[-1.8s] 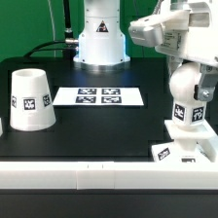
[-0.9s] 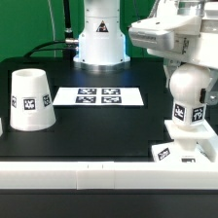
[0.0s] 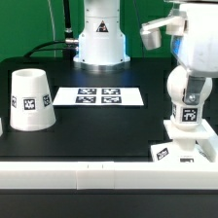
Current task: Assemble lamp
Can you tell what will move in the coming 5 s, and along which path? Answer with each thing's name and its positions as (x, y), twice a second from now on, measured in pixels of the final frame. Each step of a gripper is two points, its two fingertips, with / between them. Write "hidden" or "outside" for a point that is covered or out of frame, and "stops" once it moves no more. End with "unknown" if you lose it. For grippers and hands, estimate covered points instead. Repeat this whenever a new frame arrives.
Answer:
gripper: (191, 101)/(184, 91) (183, 101)/(193, 92) (177, 100)/(199, 93) (172, 98)/(208, 94) (167, 96)/(209, 97) (168, 95)/(209, 100) (170, 93)/(204, 101) (178, 92)/(199, 103) (188, 91)/(201, 104) (181, 89)/(211, 101) (175, 92)/outside

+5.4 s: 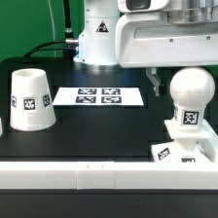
white lamp bulb: (191, 97) (191, 97) (191, 97) (191, 97) (191, 97) (191, 97) (190, 98) (188, 98) (187, 98) (188, 98) (189, 98)
gripper: (167, 94)/outside (167, 96)/(215, 89) (170, 100)/(208, 88) (183, 101)/(199, 86) (197, 105)/(190, 88) (206, 104)/(186, 88) (199, 103)/(183, 90) (191, 103)/(184, 90) (179, 103)/(193, 91) (172, 100)/(204, 92) (169, 98)/(208, 93)

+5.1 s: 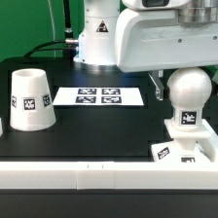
gripper: (168, 98)/(208, 94) (167, 95)/(210, 97) (174, 92)/(209, 100) (177, 91)/(208, 102) (172, 91)/(216, 98) (167, 94)/(216, 94) (171, 97)/(216, 89) (173, 100)/(209, 87) (188, 102)/(203, 87) (201, 106)/(185, 90) (205, 106)/(175, 91)

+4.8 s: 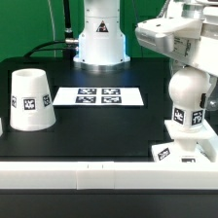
white lamp bulb: (190, 98) (190, 98) (189, 98) (189, 98) (188, 97) (182, 93) (171, 88) (167, 87) stops
white square lamp base: (186, 150) (185, 150) (184, 150) (183, 149) (180, 147) (173, 142) (166, 139) (163, 138) stops
gripper: (207, 106)/(179, 91) (200, 106)/(175, 93) (190, 106)/(173, 93) (182, 105)/(184, 92) (174, 102)/(190, 91) (167, 97)/(199, 90) (162, 97)/(203, 92) (149, 77)/(192, 73) (111, 44)/(156, 41) (112, 45)/(156, 42) (56, 55)/(95, 49)

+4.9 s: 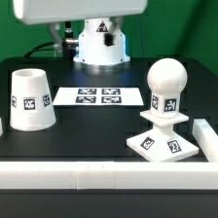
white conical lamp shade: (31, 100) (31, 100) (31, 100) (31, 100) (31, 100) (32, 100) (35, 100) (41, 97) (76, 69) (106, 41) (120, 25)
gripper: (66, 51)/(106, 46) (50, 59)/(89, 54) (42, 59)/(79, 53) (21, 66)/(55, 59) (26, 75)/(59, 67) (30, 81)/(62, 72) (42, 77)/(49, 75) (46, 77)/(48, 76) (91, 45)/(93, 44) (141, 11)/(143, 10) (139, 9)/(142, 8)

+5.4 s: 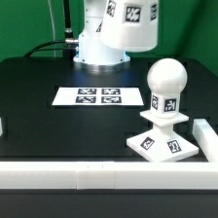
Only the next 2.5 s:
white conical lamp shade: (131, 13) (161, 23) (167, 52) (164, 75) (164, 91) (164, 94)
gripper: outside outside (187, 23)/(190, 22) (184, 46)/(187, 45) (184, 48)/(187, 47) (169, 48)/(200, 39)

